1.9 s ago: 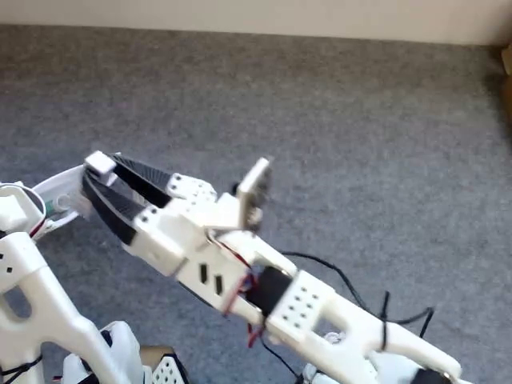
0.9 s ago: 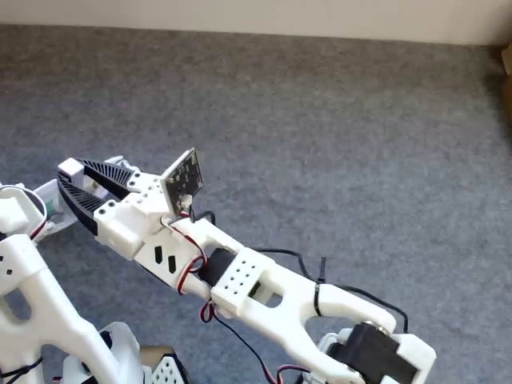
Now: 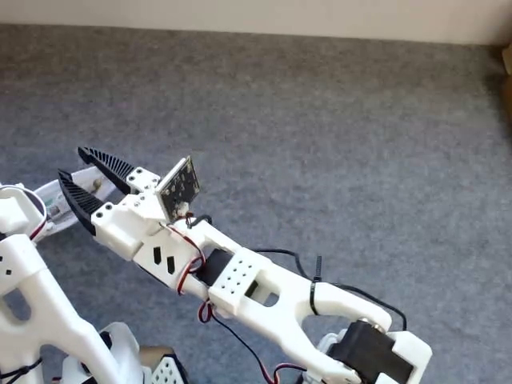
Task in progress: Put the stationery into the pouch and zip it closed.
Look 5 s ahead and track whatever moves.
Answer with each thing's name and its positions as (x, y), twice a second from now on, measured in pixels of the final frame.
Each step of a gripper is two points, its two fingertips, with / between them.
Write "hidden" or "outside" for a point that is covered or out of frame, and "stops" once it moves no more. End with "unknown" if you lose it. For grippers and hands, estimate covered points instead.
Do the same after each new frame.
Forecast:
blue capped pen: hidden hidden hidden hidden hidden hidden (304, 293) (301, 302) hidden (213, 235) (189, 206)
right gripper: (58, 170)/(78, 148) (60, 166)/(82, 143) (121, 203)/(143, 181) (181, 240)/(205, 220) (233, 272)/(258, 253) (253, 282)/(273, 266) (270, 286)/(281, 275) (268, 286)/(277, 275) (235, 263)/(246, 253) (192, 210)/(206, 199) (167, 174)/(186, 163)

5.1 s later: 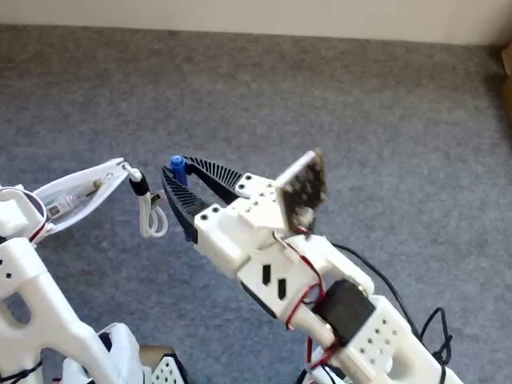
blue capped pen: (183, 199) (153, 178) (118, 182) (89, 180) (67, 206) (63, 217) (69, 211) stops
right gripper: (163, 168)/(182, 157) (149, 166)/(166, 146) (116, 175)/(132, 154) (78, 167)/(92, 150) (57, 208)/(71, 191) (60, 233)/(74, 206) (72, 241)/(89, 211) (88, 223)/(95, 211) (120, 217)/(130, 207) (135, 210)/(155, 192) (132, 200)/(158, 181)

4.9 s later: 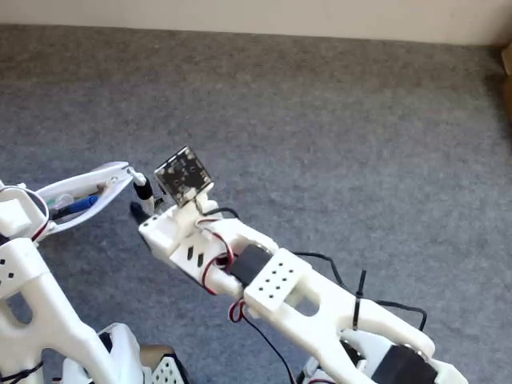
translucent zipper pouch: (80, 198) (80, 198) (80, 198) (87, 197) (102, 195) (146, 187) (185, 183) (221, 183) (245, 198) (258, 204) (265, 200)
blue capped pen: (70, 209) (70, 209) (70, 209) (75, 208) (88, 205) (137, 195) (179, 197) (216, 206) (252, 205) (270, 199) (275, 193)
coiled white cable: (153, 208) (153, 208) (146, 210) (162, 227) (180, 248) (208, 285) (222, 303) (228, 308) (230, 311) (240, 309) (253, 302)
green and white glue stick: (58, 203) (58, 203) (58, 203) (62, 200) (64, 198) hidden hidden hidden (250, 174) (252, 172) (254, 170)
beige pens: (86, 193) (86, 193) (86, 193) hidden hidden hidden hidden hidden (224, 200) (227, 197) (232, 194)
left gripper: (35, 214)/(39, 219) (35, 214)/(39, 219) (35, 214)/(39, 219) (39, 206)/(44, 211) (52, 196)/(57, 200) (99, 175)/(105, 178) (145, 168)/(167, 182) (191, 171)/(240, 204) (204, 169)/(265, 204) (175, 163)/(241, 197) (169, 168)/(227, 202)
right gripper: (132, 203)/(158, 184) (130, 190)/(158, 170) (127, 185)/(140, 173) (144, 207)/(155, 195) (161, 231)/(171, 218) (180, 260)/(192, 246) (191, 275)/(204, 261) (197, 282)/(210, 267) (199, 285)/(212, 270) (209, 280)/(225, 266) (225, 270)/(241, 256)

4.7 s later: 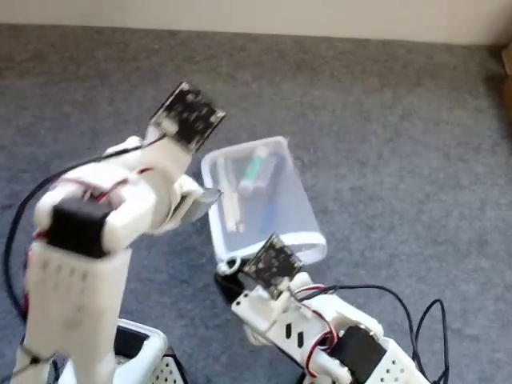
translucent zipper pouch: (261, 203) (267, 198) (274, 193) (280, 190) (281, 192) (279, 186) (276, 183) (274, 181) stops
blue capped pen: (273, 196) (277, 191) (281, 186) (284, 183) (284, 184) (283, 179) (280, 176) stops
coiled white cable: (246, 306) (257, 299) (268, 291) (277, 286) (280, 289) (284, 282) (305, 255) (293, 254) (277, 264) (273, 268) (276, 272)
beige pens: (230, 195) (233, 193) (237, 192) (240, 191) (242, 194) (240, 190) (237, 190) stops
left gripper: (154, 160)/(222, 193) (179, 173)/(230, 207) (204, 185)/(239, 222) (228, 197)/(249, 236) (248, 204)/(263, 243) (259, 201)/(267, 232) (260, 205)/(264, 222) (258, 206)/(262, 218) stops
right gripper: (216, 276)/(233, 262) (230, 266)/(246, 252) (245, 255)/(259, 241) (257, 248)/(271, 234) (261, 252)/(274, 238) (266, 246)/(279, 233) (293, 218)/(304, 211) (315, 195)/(324, 192) (296, 210)/(312, 201) (254, 248)/(282, 225) (258, 223)/(271, 218)

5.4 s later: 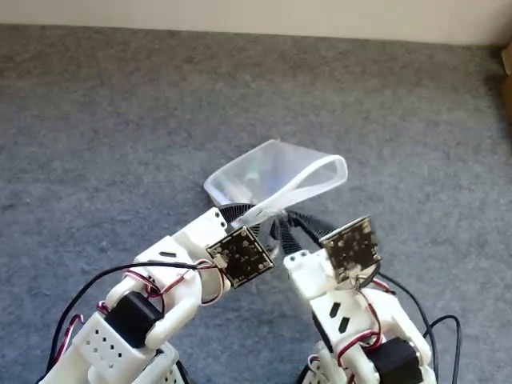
coiled white cable: (276, 244) (269, 250) (259, 253) (267, 258) (274, 264) (282, 265) (295, 261) (321, 245) (344, 225) (382, 204) (387, 200)
green and white glue stick: (254, 167) (254, 167) (254, 167) (254, 167) (254, 167) (254, 167) (254, 167) (254, 169) (254, 169) (259, 169) (262, 174)
right gripper: (278, 216)/(287, 211) (326, 183)/(333, 183) (298, 228)/(330, 215) (282, 232)/(306, 219) (266, 236)/(283, 223) (264, 237)/(279, 224) (274, 232)/(291, 221) (298, 214)/(314, 206) (326, 194)/(345, 187) (368, 171)/(388, 166) (372, 166)/(395, 159)

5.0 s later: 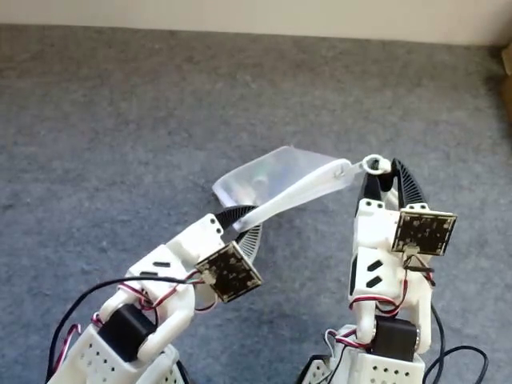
translucent zipper pouch: (281, 185) (274, 187) (261, 194) (246, 201) (231, 208) (228, 217) (226, 226) (224, 232) stops
white rectangular eraser: (273, 170) (267, 172) (266, 173) (266, 175) (266, 176) (262, 182) (259, 188) (257, 192) stops
blue capped pen: (282, 178) (275, 180) (266, 187) (257, 194) (247, 202) (245, 209) (243, 217) (242, 222) stops
coiled white cable: (387, 200) (361, 224) (334, 245) (307, 264) (280, 284) (274, 290) (267, 296) (263, 300) stops
green and white glue stick: (262, 174) (254, 177) (251, 177) (248, 177) (245, 177) (243, 183) (242, 188) stops
beige pens: (242, 193) (234, 195) (225, 195) (216, 193) (207, 191) (206, 198) (204, 205) (203, 209) stops
left gripper: (258, 207)/(262, 218) (246, 207)/(256, 225) (211, 211)/(231, 231) (170, 216)/(201, 237) (129, 222)/(170, 242) (119, 230)/(163, 237) (108, 239)/(155, 233) (105, 241)/(147, 232) (111, 235)/(140, 237) (118, 236)/(134, 241) (126, 260)/(134, 262)
right gripper: (372, 166)/(395, 159) (350, 195)/(393, 187) (339, 218)/(383, 207) (330, 239)/(371, 226) (321, 260)/(360, 244) (321, 260)/(349, 249) (322, 260)/(337, 254) (322, 259)/(330, 257) (322, 258)/(329, 255) (323, 260)/(330, 257) (326, 267)/(334, 265)

